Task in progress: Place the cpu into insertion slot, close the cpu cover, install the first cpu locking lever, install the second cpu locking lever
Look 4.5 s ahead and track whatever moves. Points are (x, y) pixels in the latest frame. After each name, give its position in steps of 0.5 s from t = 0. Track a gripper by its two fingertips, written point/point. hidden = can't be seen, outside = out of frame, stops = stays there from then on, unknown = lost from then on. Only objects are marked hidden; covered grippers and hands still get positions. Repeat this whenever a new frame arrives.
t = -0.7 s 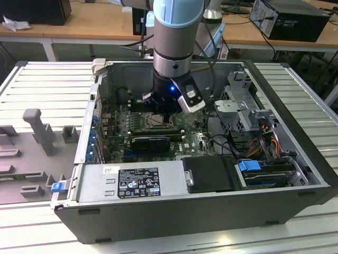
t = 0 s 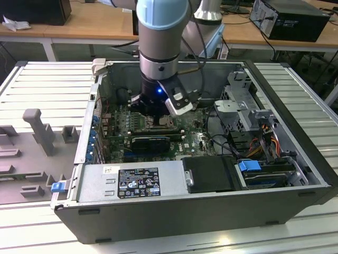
gripper: (157, 130)/(156, 130) (154, 132)/(154, 132) (152, 133)/(152, 133) (149, 134)/(149, 134) (147, 136)/(147, 136) (146, 136)/(146, 136) (146, 136)/(146, 136) (145, 135)/(145, 135) (145, 131)/(145, 131) (145, 128)/(145, 128)

